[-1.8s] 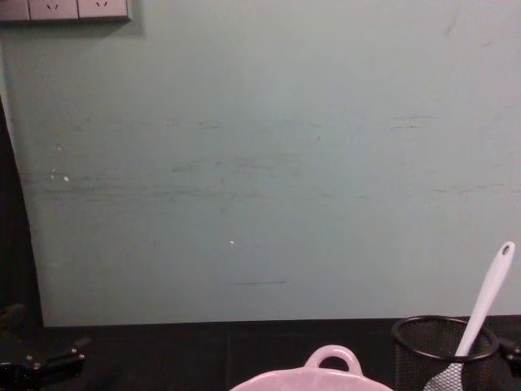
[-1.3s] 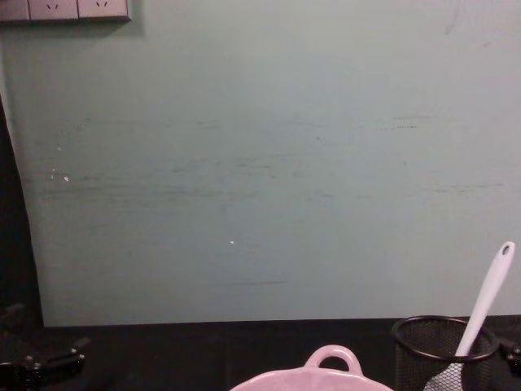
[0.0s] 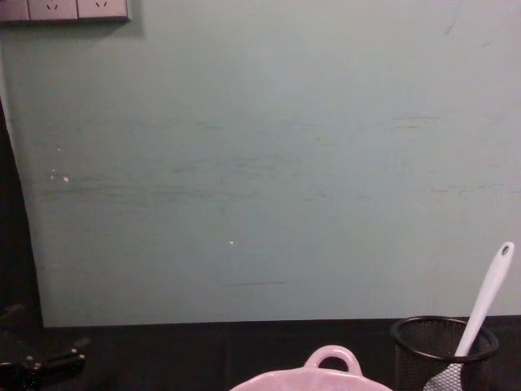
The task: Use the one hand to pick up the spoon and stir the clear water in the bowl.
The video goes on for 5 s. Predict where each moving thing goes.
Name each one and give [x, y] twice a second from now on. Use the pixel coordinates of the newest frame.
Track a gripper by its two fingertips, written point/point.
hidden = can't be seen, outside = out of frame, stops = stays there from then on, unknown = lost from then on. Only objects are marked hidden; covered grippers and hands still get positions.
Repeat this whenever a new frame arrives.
white spatula spoon: [469, 336] [469, 336] [469, 336] [469, 323] [469, 311] [465, 282] [456, 229] [453, 208] [446, 206] [378, 232] [313, 303]
robot's right gripper: outside [493, 270]/outside [465, 260]/[503, 288] [466, 269]/[488, 285] [479, 268]/[485, 271] [471, 198]/[477, 199] [450, 135]/[456, 134] [450, 135]/[457, 134] [450, 135]/[457, 135] [371, 141]/[378, 140] [297, 228]/[305, 225]

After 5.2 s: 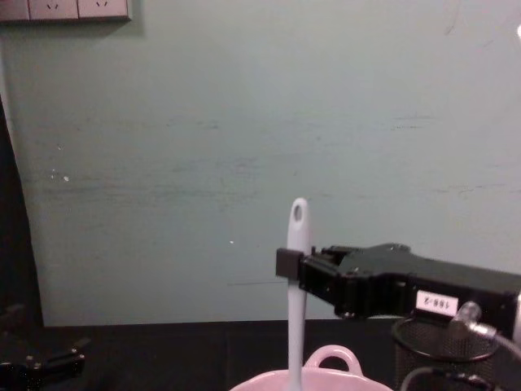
white spatula spoon: [296, 336] [273, 349] [327, 322] [316, 327] [306, 332] [310, 333] [351, 329] [305, 349] [296, 342] [323, 333] [325, 348]
robot's right gripper: [284, 259]/[291, 255] [261, 274]/[268, 271] [316, 251]/[323, 249] [329, 269]/[336, 266] [270, 274]/[278, 271] [304, 259]/[311, 257] [356, 251]/[364, 249] [303, 273]/[310, 270] [272, 271]/[280, 269] [340, 250]/[347, 248] [331, 267]/[338, 264]

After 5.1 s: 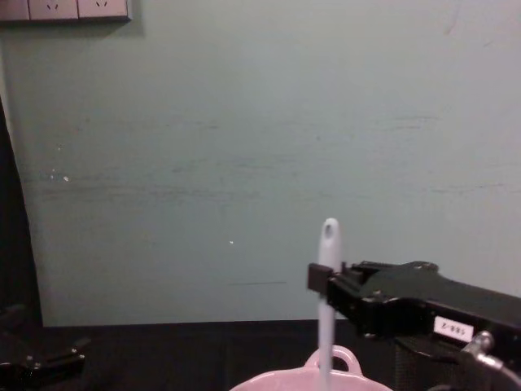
white spatula spoon: [326, 351] [274, 351] [325, 327] [309, 342] [292, 358] [305, 350] [336, 326] [355, 333] [293, 362] [278, 341] [334, 332]
robot's right gripper: [315, 273]/[323, 269] [265, 273]/[273, 270] [317, 255]/[324, 253] [353, 252]/[360, 249] [302, 282]/[310, 278] [266, 272]/[274, 269] [328, 250]/[335, 249] [347, 258]/[354, 255] [280, 280]/[288, 275] [269, 266]/[277, 263] [335, 251]/[343, 249]

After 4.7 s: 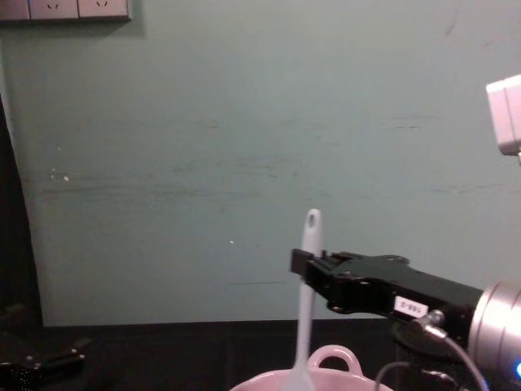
white spatula spoon: [304, 333] [354, 331] [293, 363] [318, 344] [343, 324] [326, 343] [287, 349] [312, 328] [339, 336] [300, 332] [381, 274]
robot's right gripper: [296, 258]/[304, 256] [345, 256]/[352, 253] [280, 281]/[288, 276] [270, 266]/[278, 263] [333, 248]/[341, 246] [329, 263]/[337, 260] [262, 276]/[271, 272] [304, 253]/[311, 251] [332, 260]/[339, 257] [294, 249]/[302, 247] [374, 126]/[381, 126]

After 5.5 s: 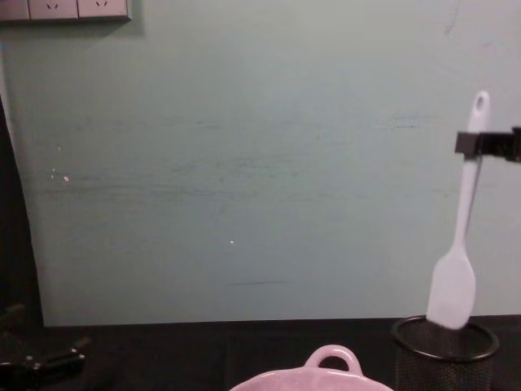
white spatula spoon: [462, 217] [456, 250] [450, 283] [444, 317] [456, 330] [464, 335] stops
robot's right gripper: [463, 142]/[469, 143] [459, 191]/[465, 192] [451, 230]/[457, 231] [446, 246]/[452, 247] [455, 265]/[463, 268] [466, 279]/[496, 289] [484, 287]/outside outside [510, 344]/outside stops

